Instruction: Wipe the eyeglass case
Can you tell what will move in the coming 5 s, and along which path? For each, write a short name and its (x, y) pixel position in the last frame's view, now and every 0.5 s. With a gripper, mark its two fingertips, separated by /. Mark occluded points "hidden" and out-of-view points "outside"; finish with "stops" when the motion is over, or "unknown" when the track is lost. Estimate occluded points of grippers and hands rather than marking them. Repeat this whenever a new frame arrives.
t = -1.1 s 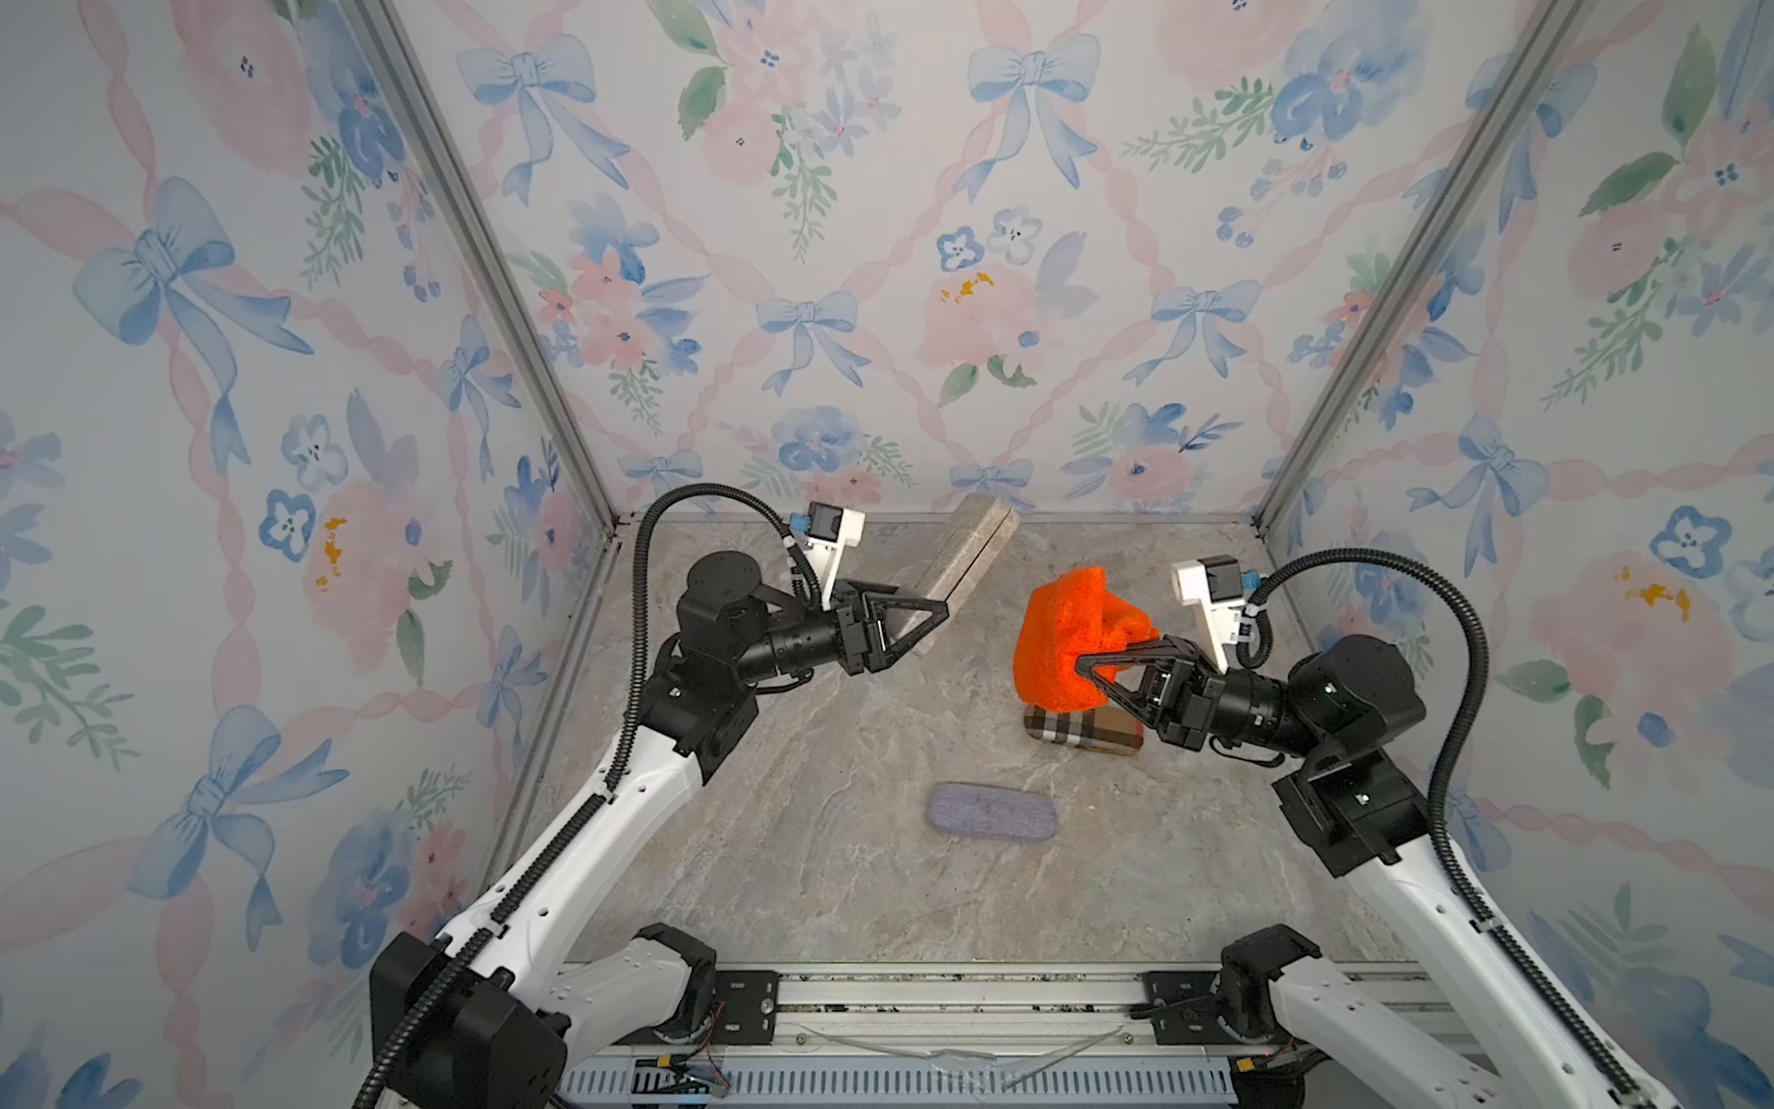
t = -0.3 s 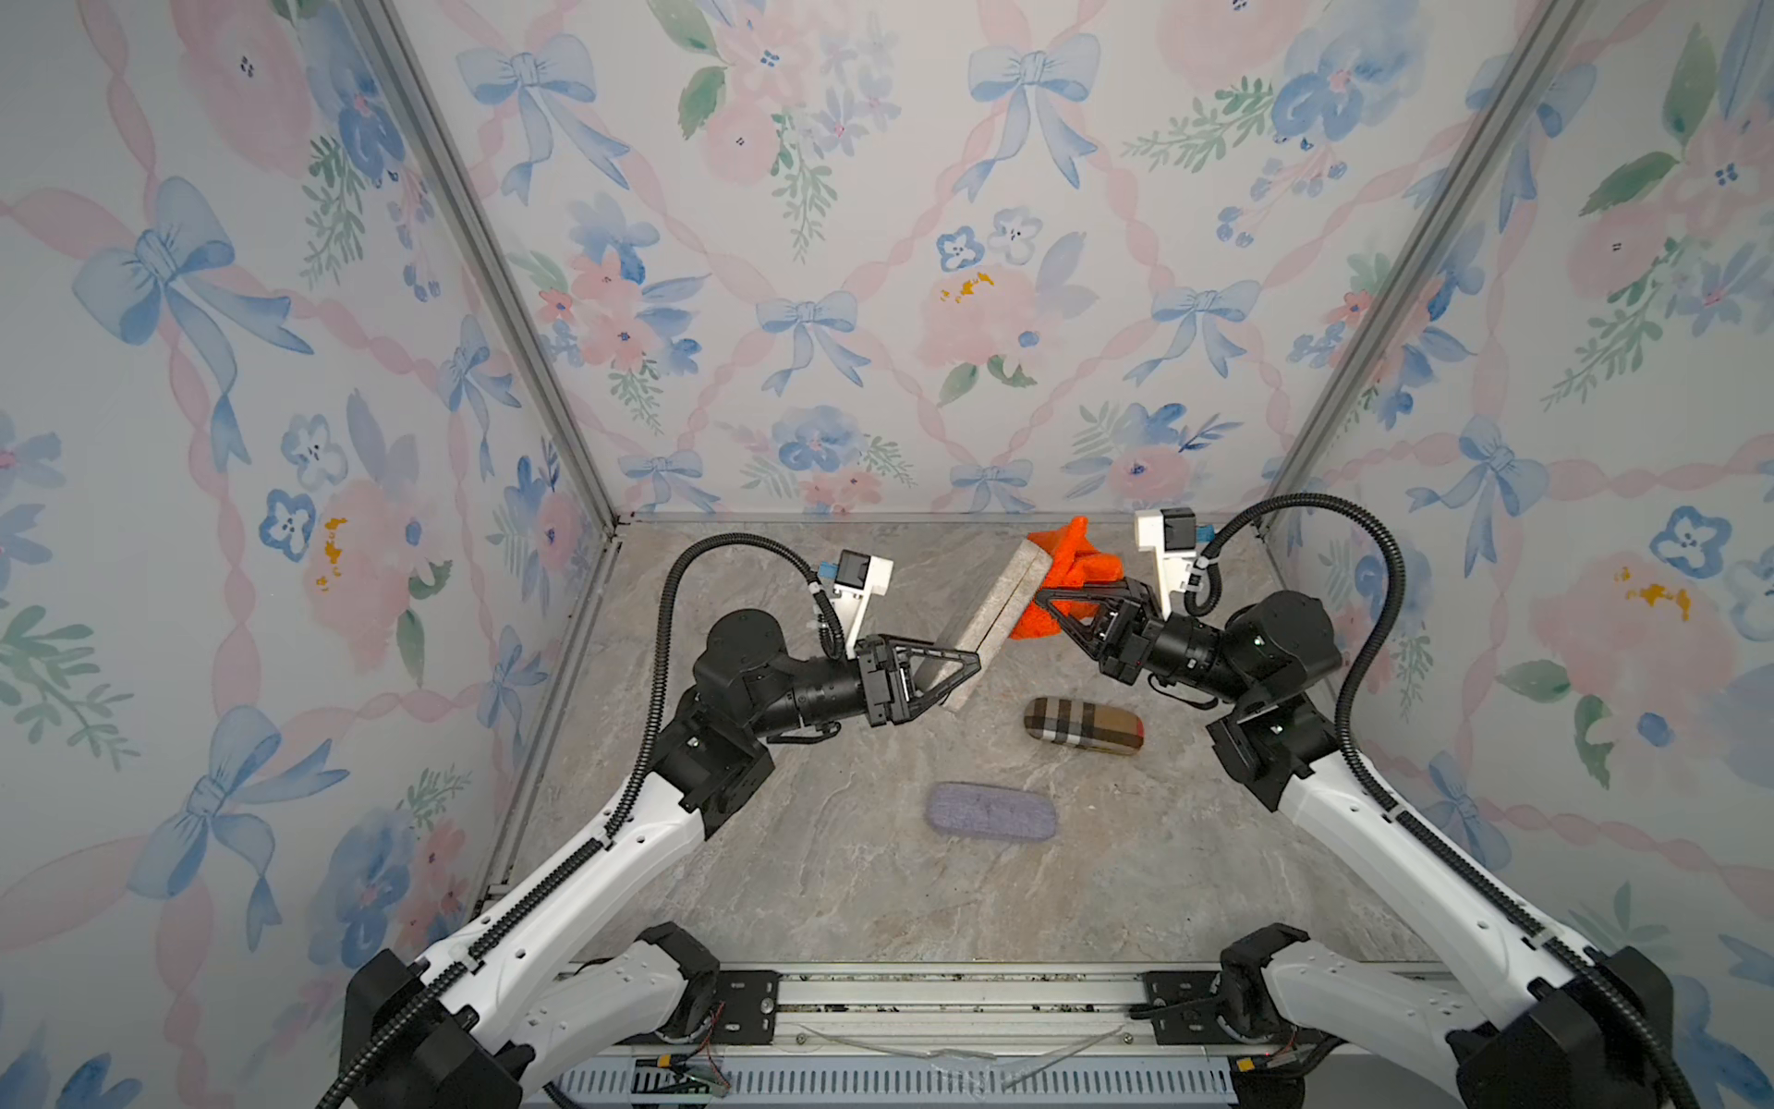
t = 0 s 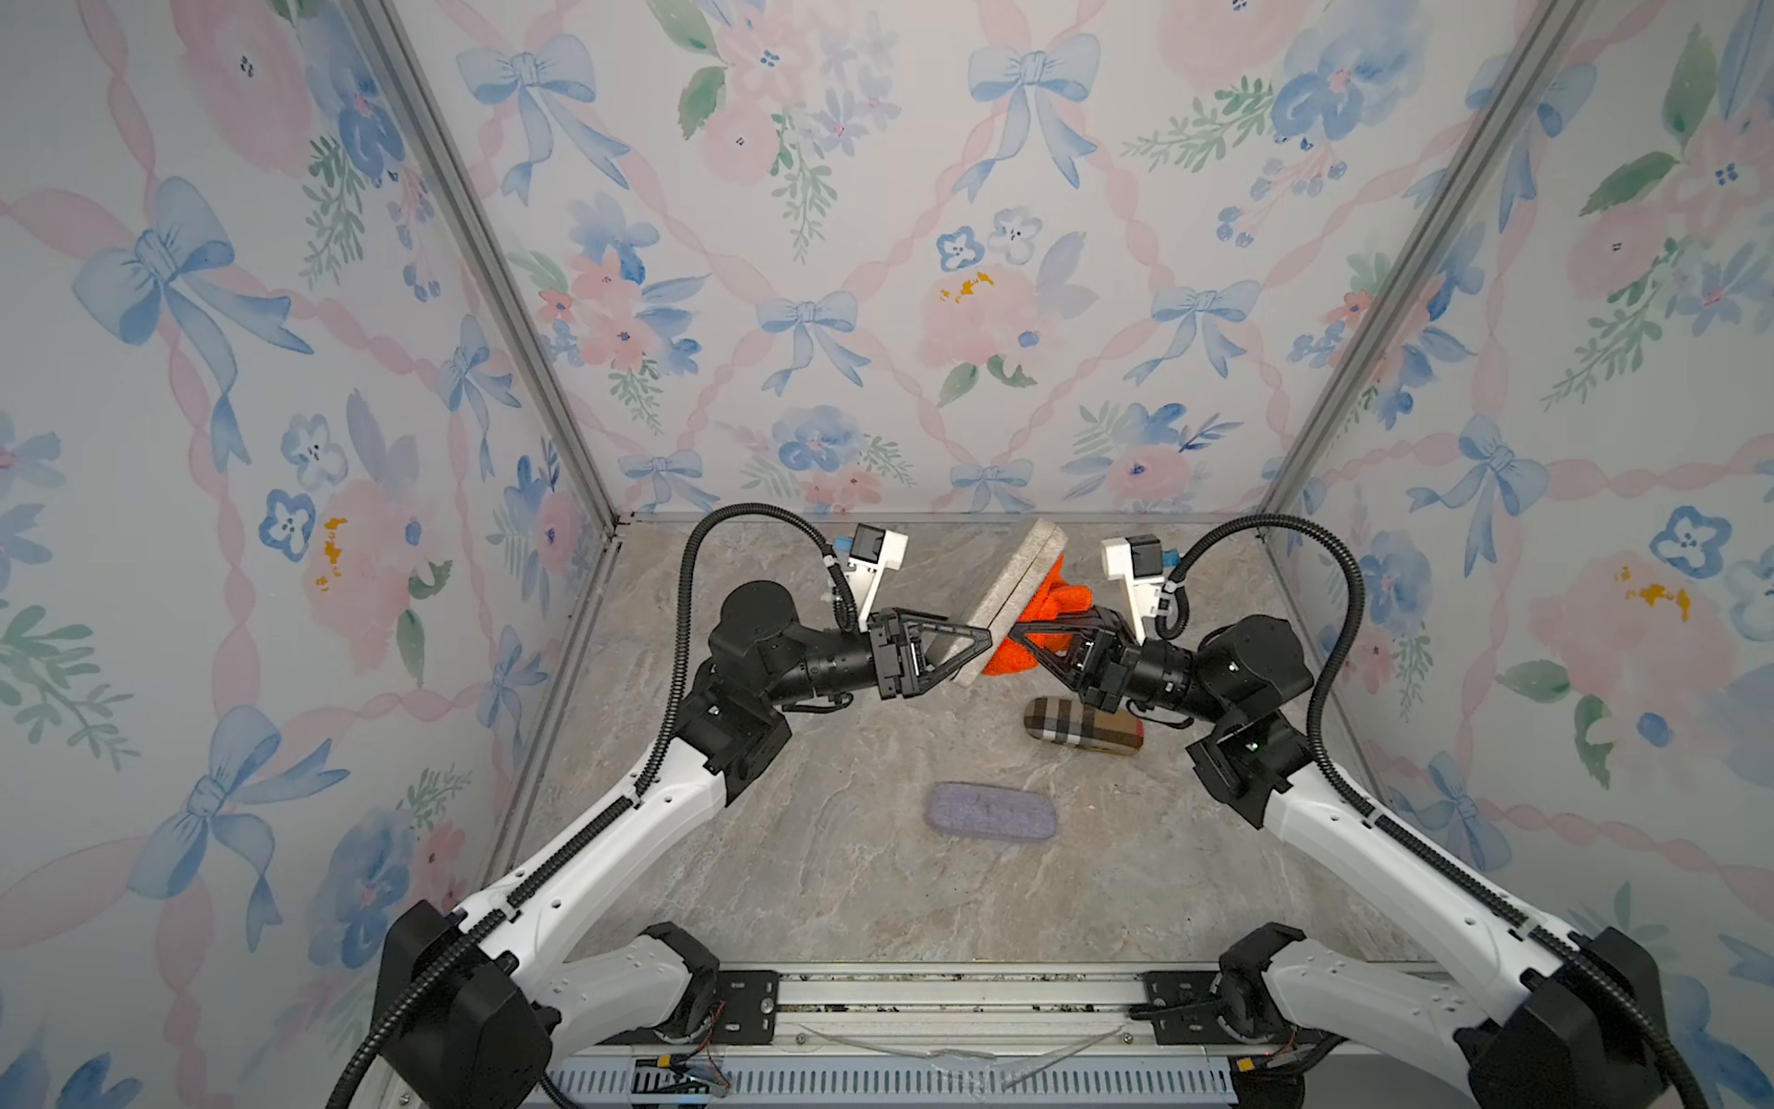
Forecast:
grey eyeglass case: (1009, 602) (987, 668) (967, 649) (952, 673) (937, 697) stops
orange cloth: (1042, 618) (1084, 535) (1153, 527) (1180, 597) (1206, 668) (1203, 688) (1196, 688) (1192, 685) stops
robot's left gripper: (975, 635)/(989, 643) (955, 696)/(967, 699) (926, 647)/(952, 678) (906, 684)/(920, 726) (898, 692)/(910, 733) (903, 695)/(915, 735) (901, 694)/(916, 752) (907, 659)/(925, 721) (933, 652)/(956, 714) (961, 623)/(1006, 669) (1098, 665)/(1116, 679)
robot's right gripper: (1009, 629)/(1009, 628) (1070, 544)/(1071, 544) (1138, 532)/(1141, 533) (1204, 634)/(1208, 633) (1186, 687)/(1189, 686) (1150, 699)/(1177, 695) (1136, 675)/(1177, 670) (1133, 663)/(1177, 662) (1149, 659)/(1178, 659) (1171, 688)/(1171, 688) (1178, 677)/(1179, 677)

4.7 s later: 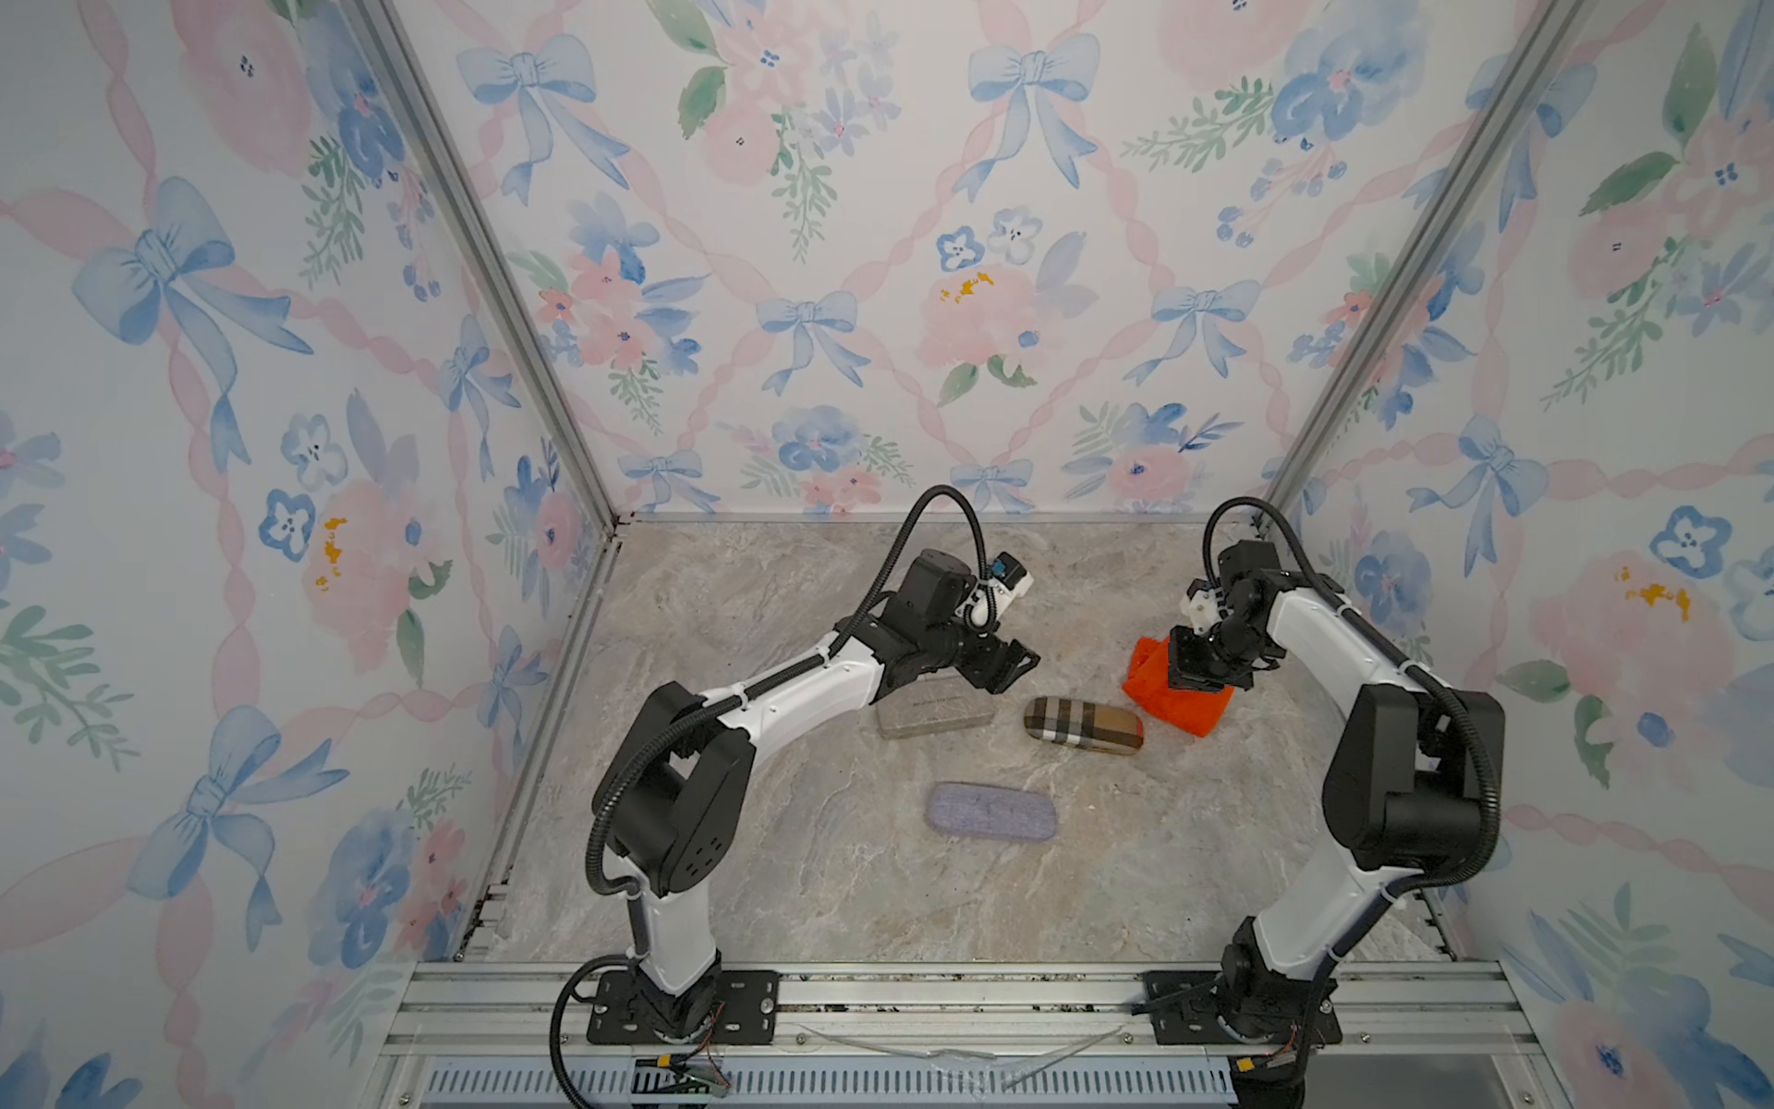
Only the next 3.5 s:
robot's left gripper: (997, 629)/(1036, 662) (1141, 683)/(1156, 697) (1145, 698)/(1162, 711) (959, 596)/(1017, 624) (715, 654)/(788, 655) (700, 683)/(771, 686) stops
robot's right gripper: (1172, 684)/(1172, 684) (1174, 673)/(1174, 673) (1179, 652)/(1187, 655) (1175, 613)/(1229, 627) (1162, 668)/(1232, 669) (1146, 685)/(1212, 688) (1146, 660)/(1210, 664) (1140, 666)/(1205, 669)

